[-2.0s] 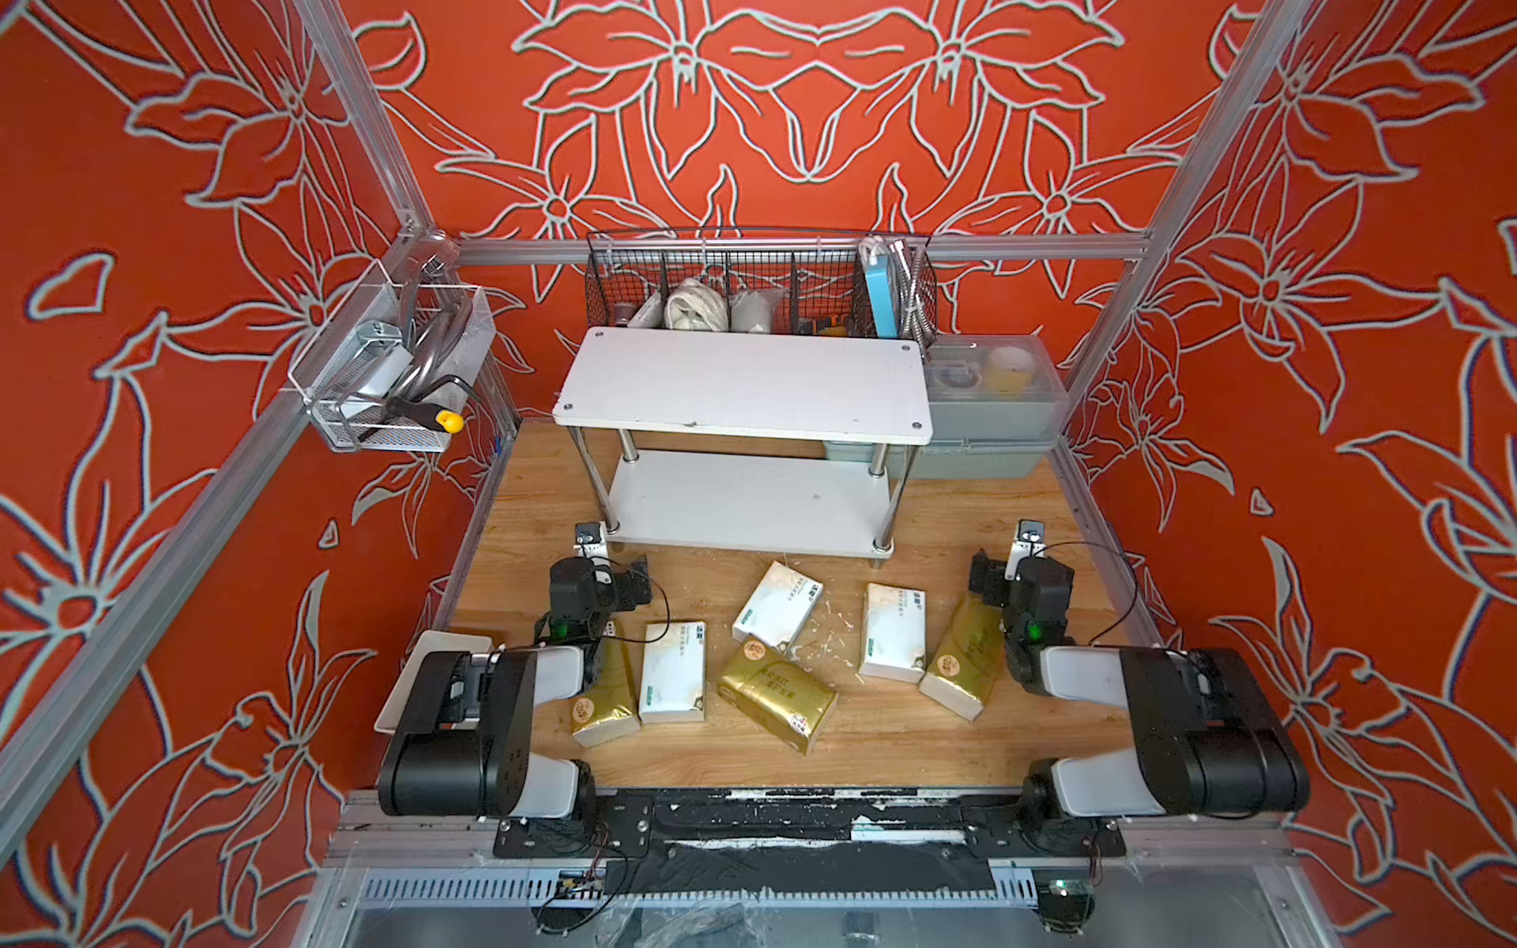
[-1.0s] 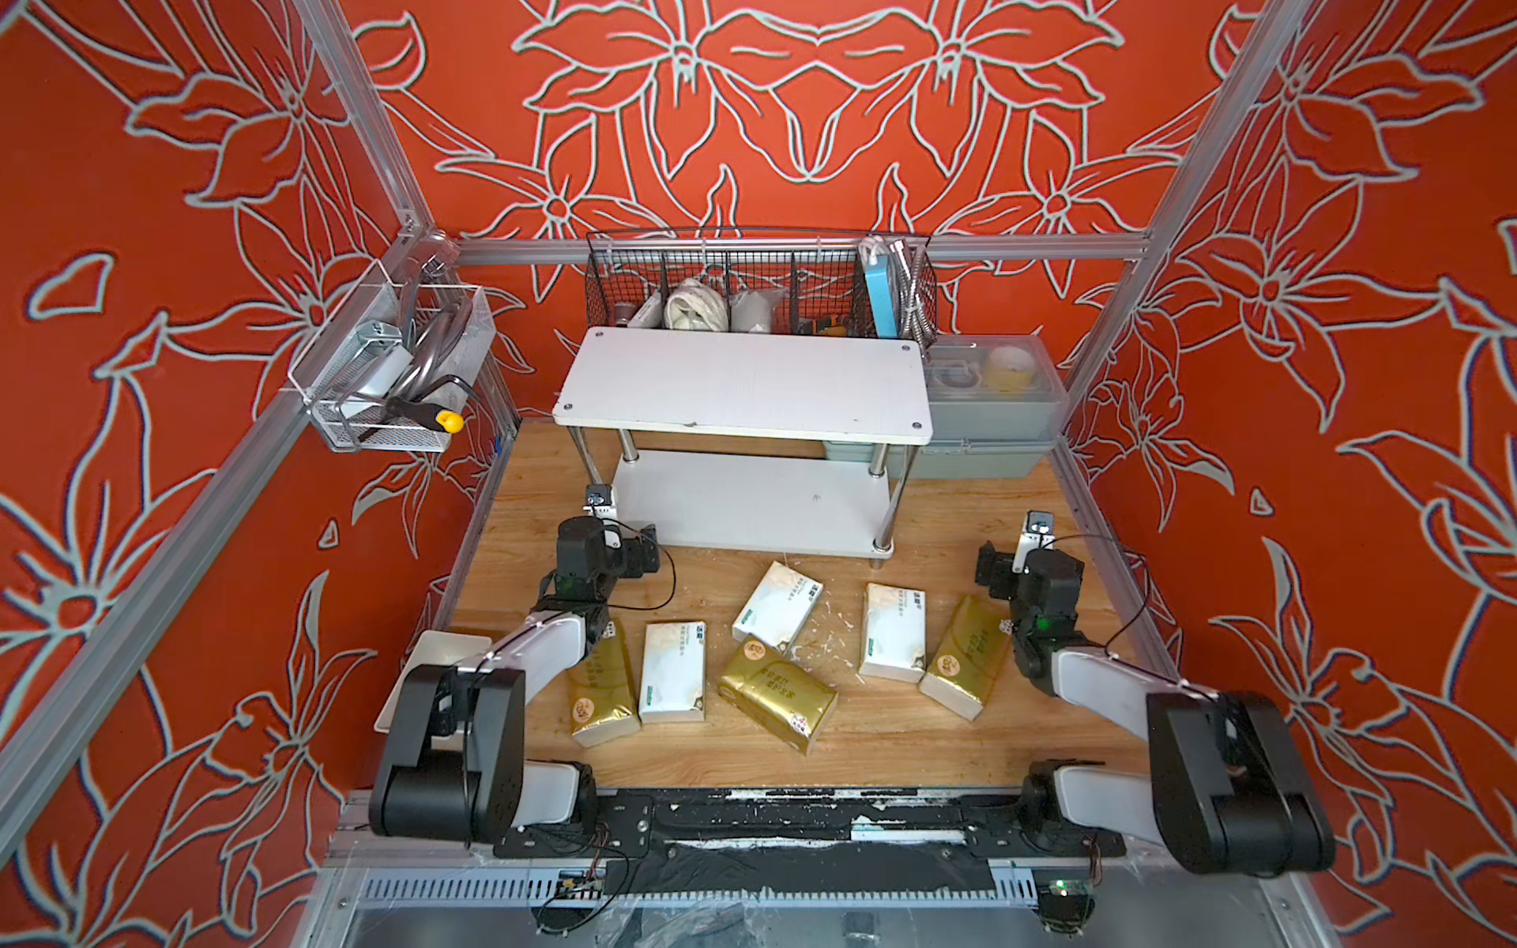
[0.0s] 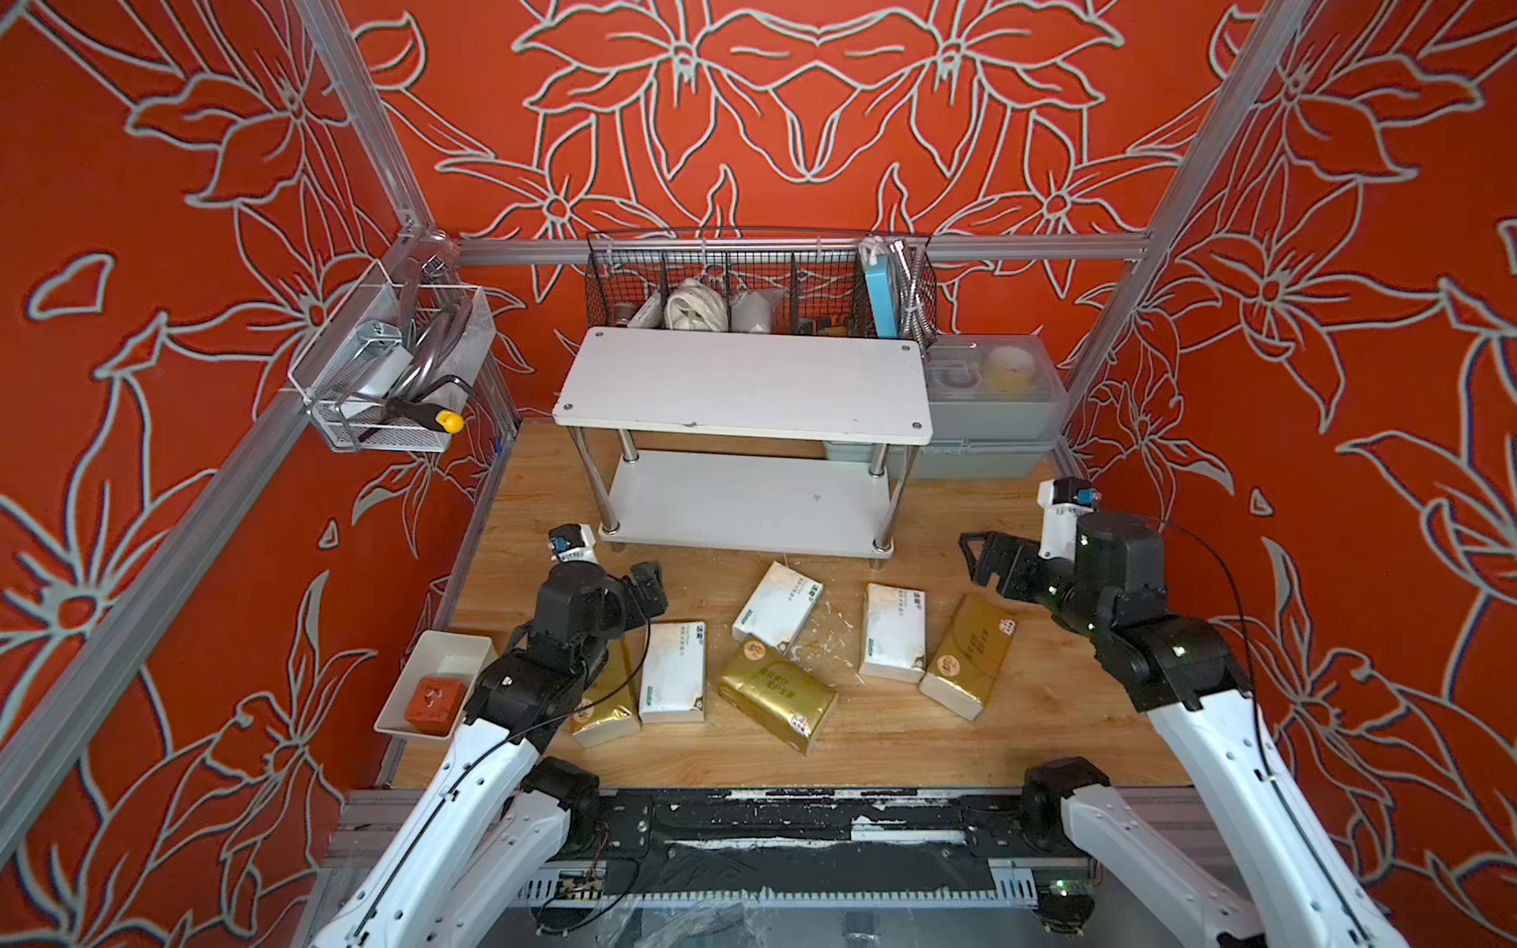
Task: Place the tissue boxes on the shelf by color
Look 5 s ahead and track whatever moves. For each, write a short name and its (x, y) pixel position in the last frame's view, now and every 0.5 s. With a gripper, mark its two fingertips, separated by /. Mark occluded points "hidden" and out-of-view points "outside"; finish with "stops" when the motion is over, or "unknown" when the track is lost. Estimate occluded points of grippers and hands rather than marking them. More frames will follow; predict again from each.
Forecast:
gold tissue pack: (777, 692) (777, 692) (777, 692) (777, 692) (777, 692) (774, 696) (776, 679) (782, 653) (808, 563) (819, 525) (827, 500)
robot's left gripper: (598, 585)/(656, 565) (618, 613)/(676, 594) (627, 623)/(685, 607) stops
robot's right gripper: (964, 538)/(1023, 550) (922, 620)/(976, 618) (861, 703)/(908, 672) (802, 733)/(847, 681) (784, 738)/(825, 684) (777, 739)/(814, 690) (790, 738)/(820, 700) (791, 693)/(827, 662) (805, 592)/(848, 584) (802, 541)/(844, 542) (805, 520)/(847, 525)

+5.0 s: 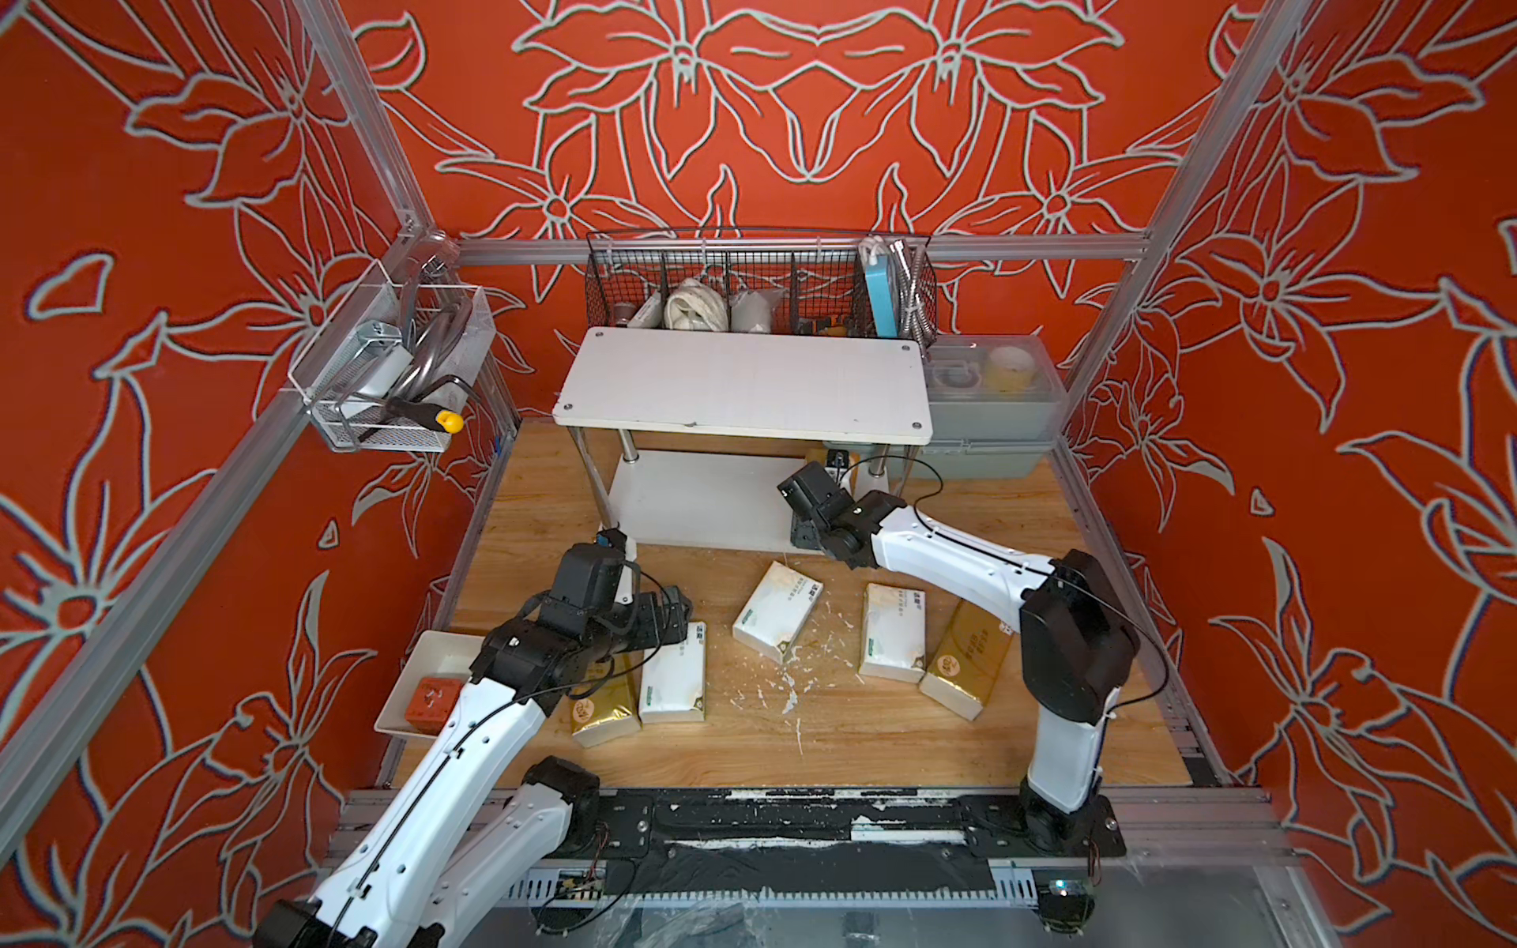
robot's right gripper: (805, 520)/(847, 525) (803, 505)/(847, 510) (800, 504)/(856, 507) (806, 515)/(865, 517) (852, 531)/(917, 538) (948, 598)/(1017, 624) (949, 650)/(1016, 680) (931, 654)/(993, 686) (938, 655)/(999, 688) (940, 673)/(1003, 705) (950, 683)/(999, 707)

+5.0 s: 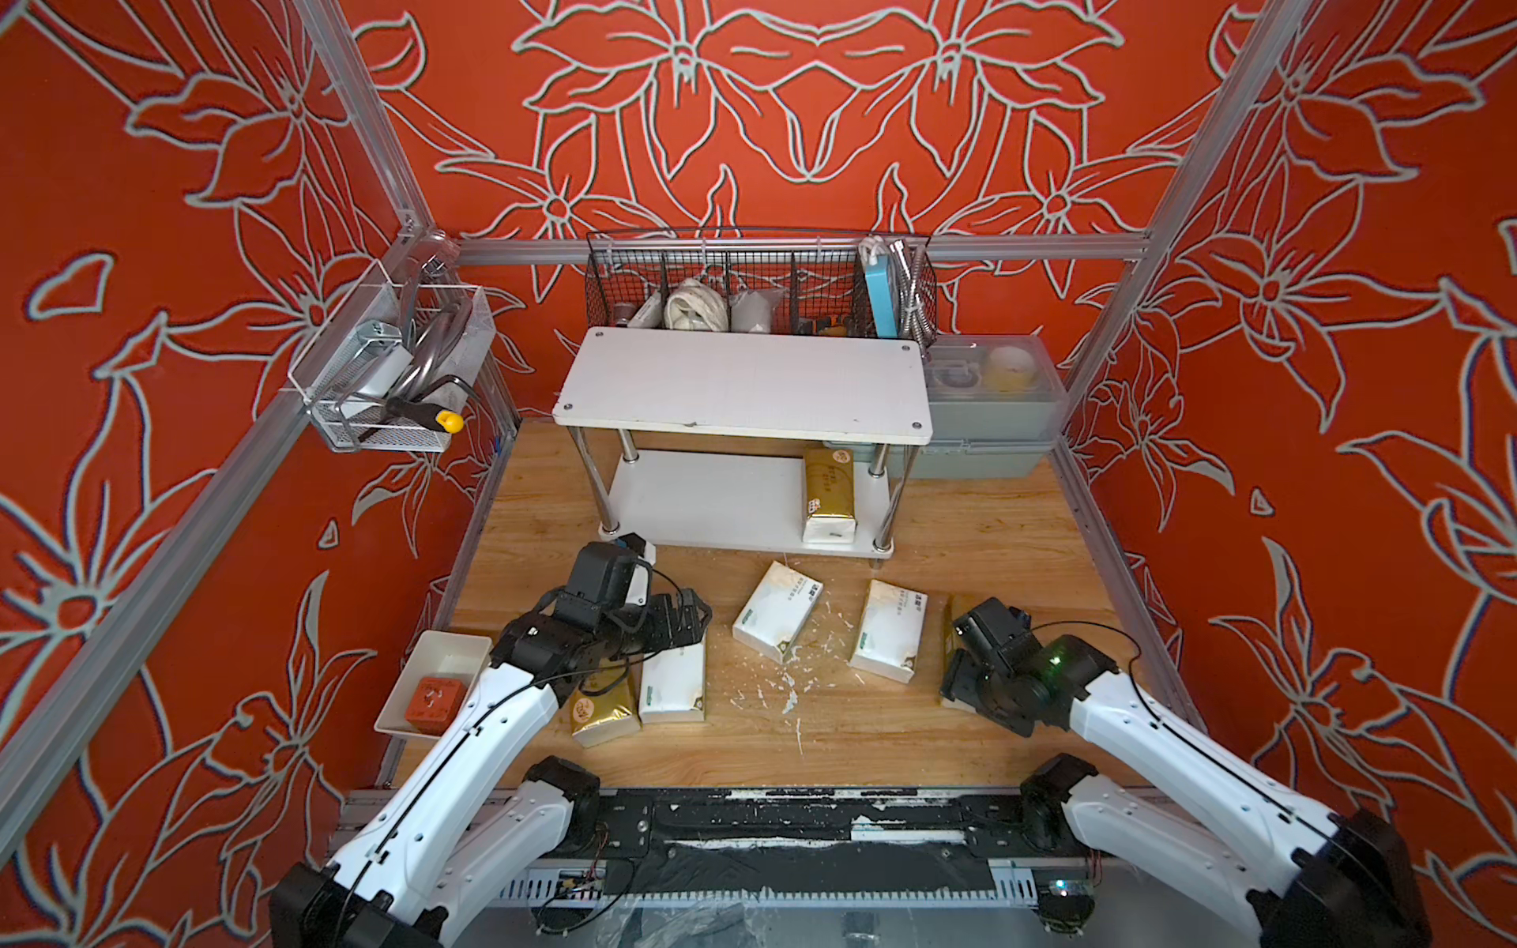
gold tissue pack: (972, 654) (962, 617) (899, 603) (831, 572) (765, 534) (746, 507) (752, 493) stops
robot's left gripper: (655, 626)/(710, 614) (652, 621)/(707, 611) (647, 603)/(705, 594) (618, 581)/(675, 565) (608, 579)/(666, 561) (602, 584)/(661, 566) (599, 592)/(658, 573) (598, 595)/(658, 576) (598, 595)/(658, 576) (597, 598)/(657, 579) (592, 630)/(652, 606)
robot's right gripper: (950, 683)/(999, 707) (950, 654)/(994, 675) (894, 639)/(937, 652) (799, 611)/(842, 617) (743, 573)/(787, 578) (721, 544)/(764, 550) (737, 522)/(778, 532) (732, 516)/(778, 529) (726, 518)/(779, 531) (722, 525)/(779, 533) (743, 553)/(804, 558)

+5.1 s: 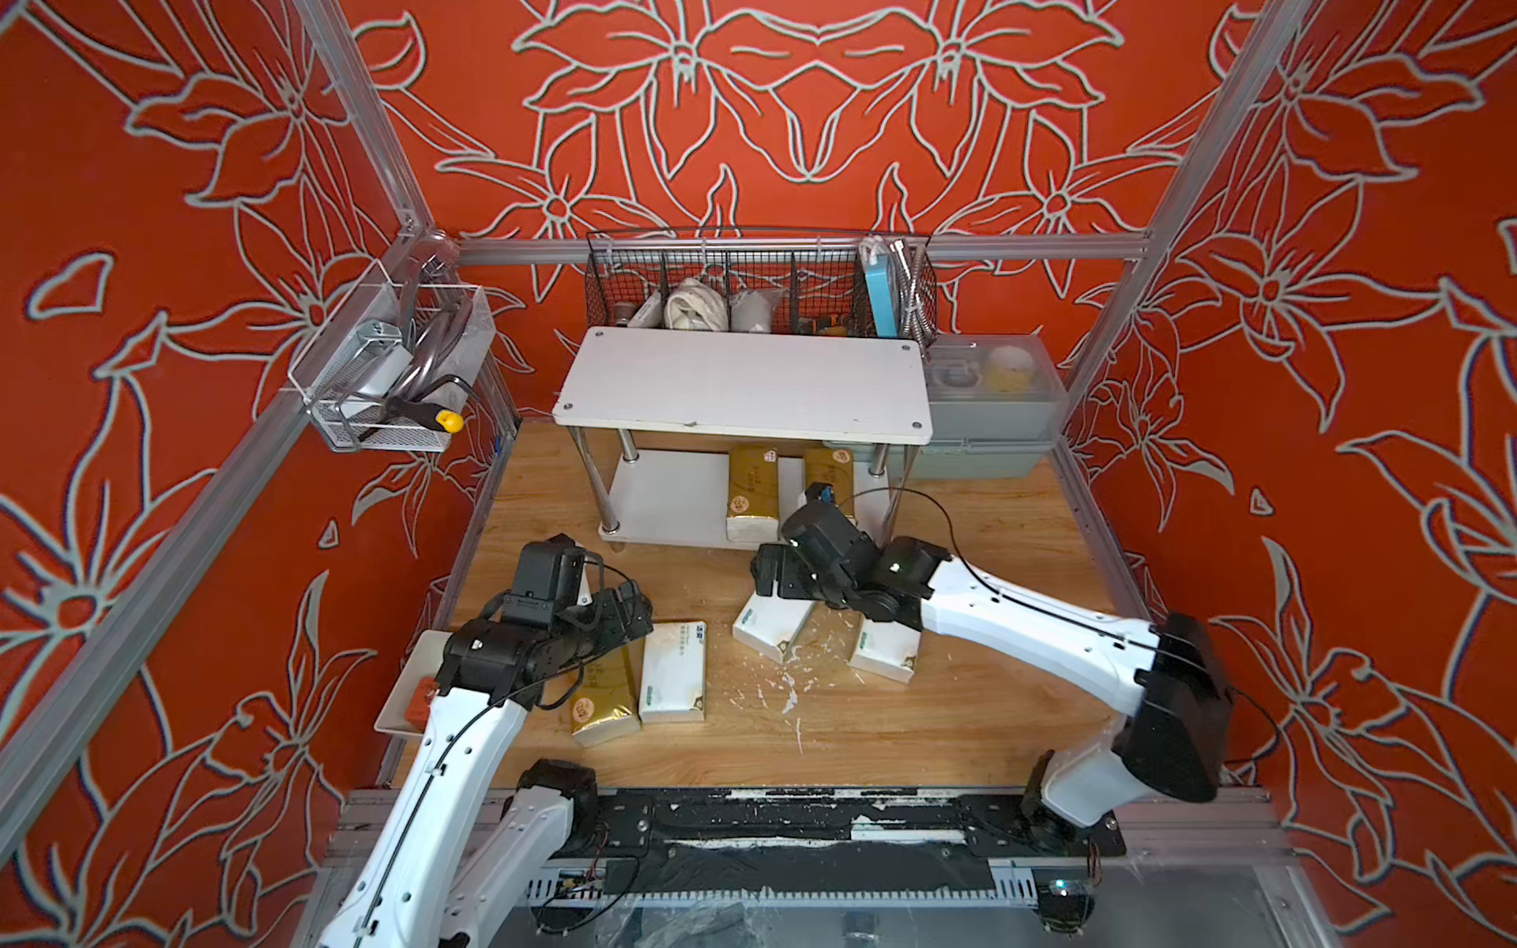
gold tissue pack: (602, 683) (602, 683) (602, 683) (602, 683) (616, 680) (623, 676) (622, 660) (626, 616) (645, 576) (655, 530) (658, 517)
robot's left gripper: (589, 632)/(649, 606) (574, 642)/(634, 606) (570, 676)/(627, 634) (564, 684)/(618, 639) (589, 682)/(639, 638) (599, 679)/(643, 642) (589, 650)/(630, 621) (602, 609)/(646, 591) (625, 568)/(668, 556) (634, 518)/(676, 508) (635, 508)/(680, 497)
robot's right gripper: (755, 566)/(815, 570) (826, 608)/(885, 607) (843, 613)/(902, 612) (850, 609)/(909, 609) (850, 607)/(911, 607) (848, 601)/(908, 601) (849, 602)/(910, 602) (857, 615)/(917, 616) (860, 625)/(920, 629) stops

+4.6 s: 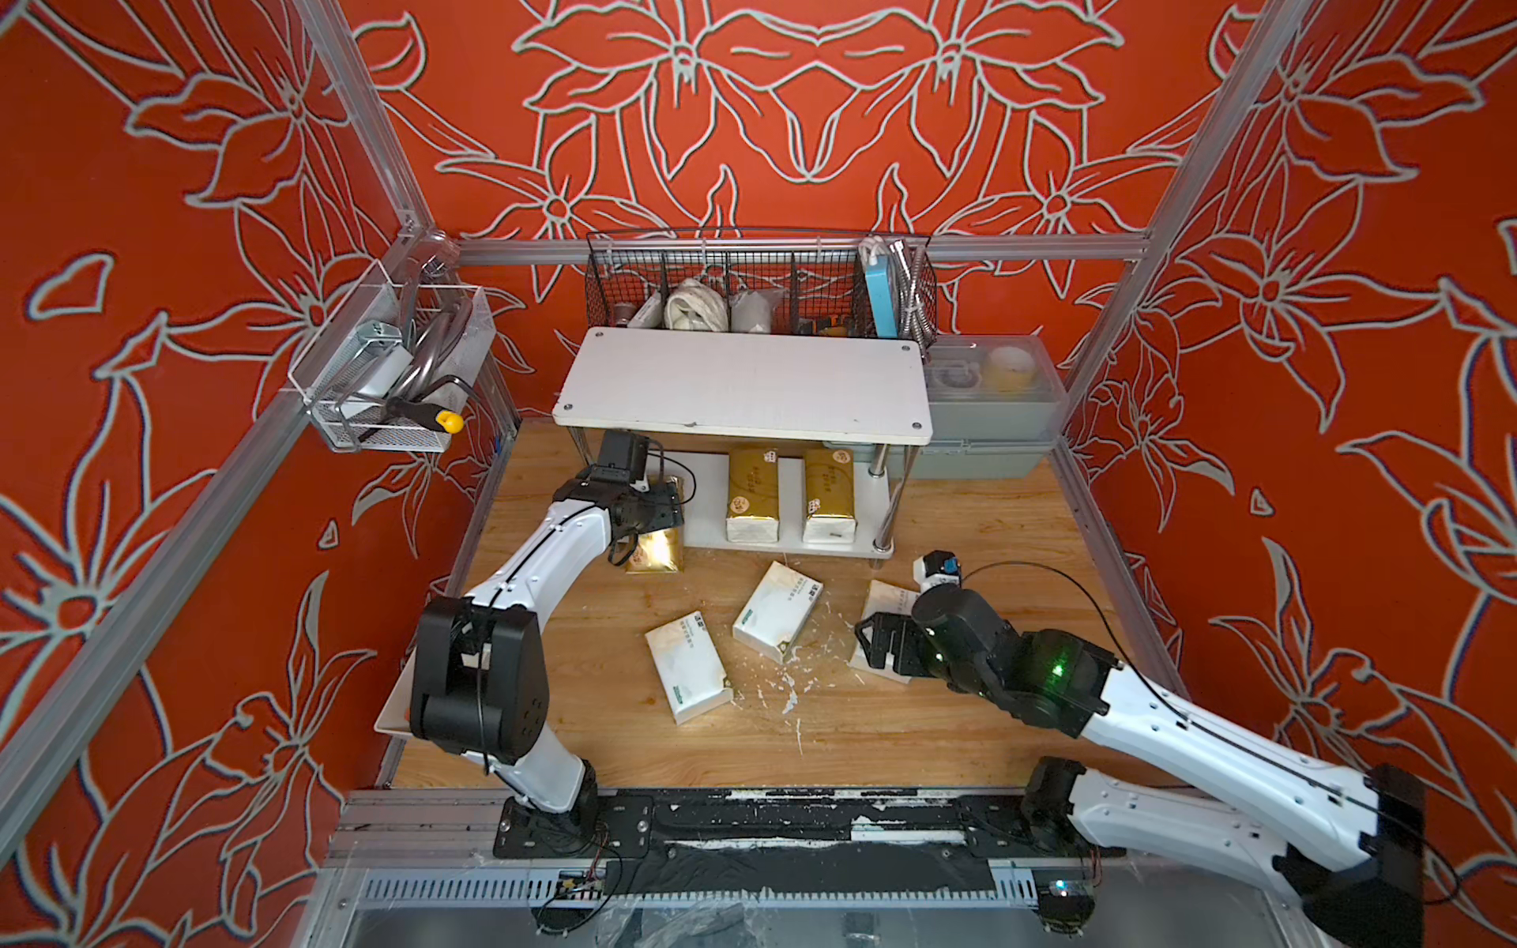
gold tissue pack: (657, 521) (659, 515) (661, 510) (661, 510) (661, 510) (661, 509) (661, 505) (661, 494) stops
robot's left gripper: (635, 517)/(677, 507) (635, 506)/(682, 494) (633, 516)/(686, 503) (630, 528)/(685, 512) (609, 551)/(666, 530) (605, 607)/(660, 580) (608, 575)/(662, 550) (604, 559)/(658, 536) stops
robot's right gripper: (860, 628)/(920, 634) (869, 632)/(929, 638) (872, 634)/(933, 641) (871, 633)/(931, 641) (870, 633)/(931, 640) (872, 628)/(933, 635) (882, 628)/(943, 635) stops

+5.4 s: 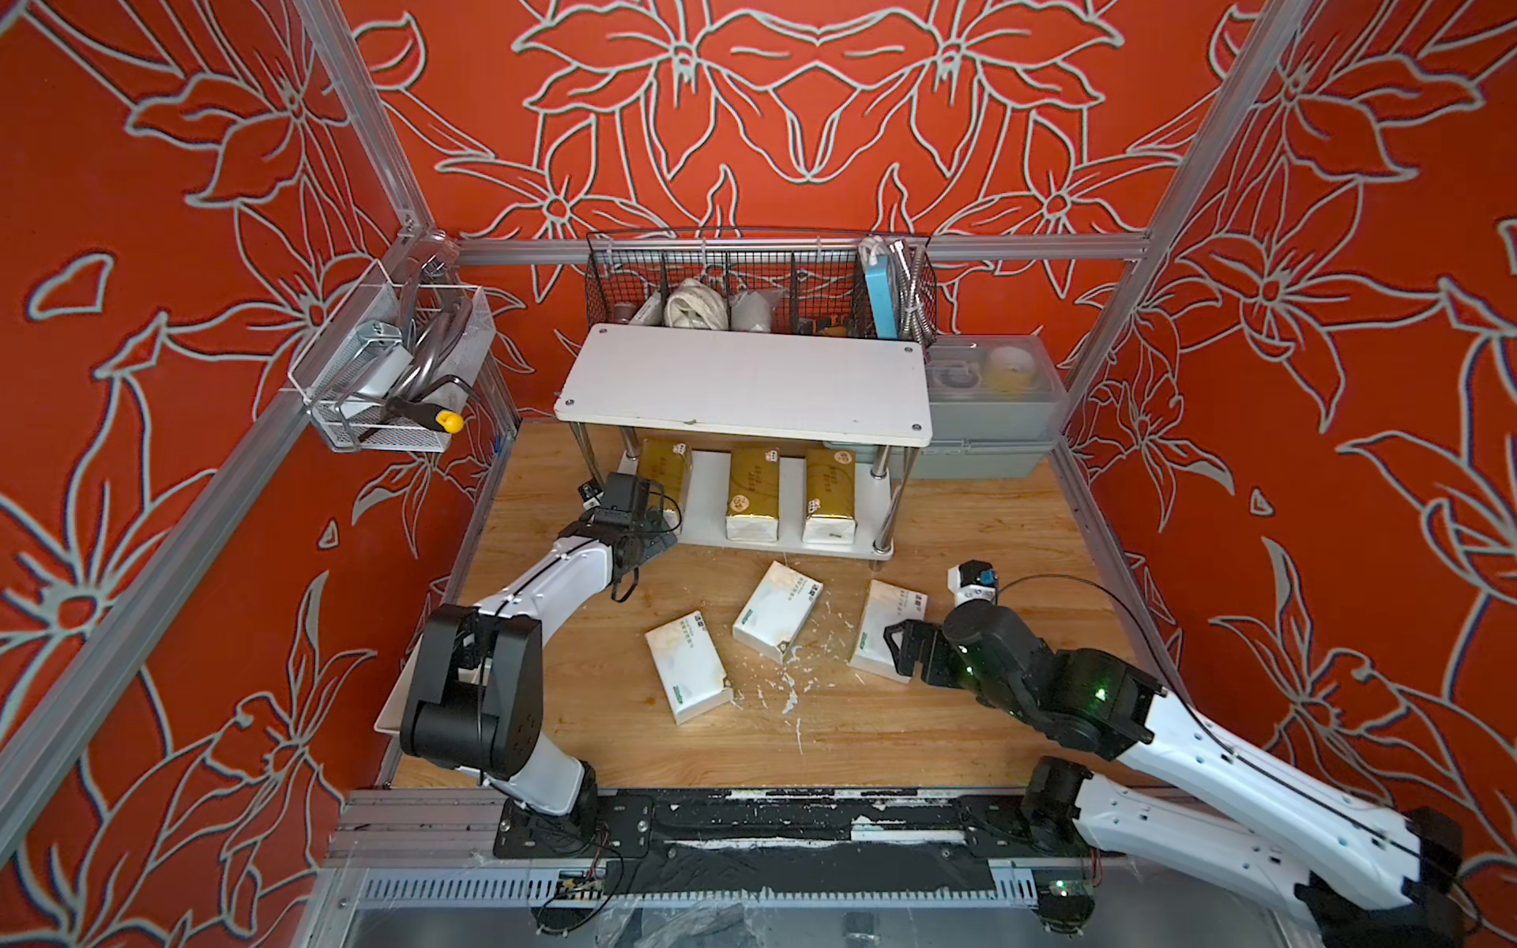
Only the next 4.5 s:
white tissue pack: (687, 666) (687, 666) (687, 666) (687, 666) (687, 666) (690, 665) (697, 664) (700, 660) (692, 639) (681, 536)
robot's left gripper: (608, 561)/(656, 531) (609, 562)/(657, 531) (607, 549)/(656, 517) (616, 607)/(669, 571) (646, 679)/(704, 645) (661, 695)/(719, 662) (672, 702)/(729, 674) (675, 703)/(731, 680) (660, 682)/(713, 667) (653, 575)/(718, 572)

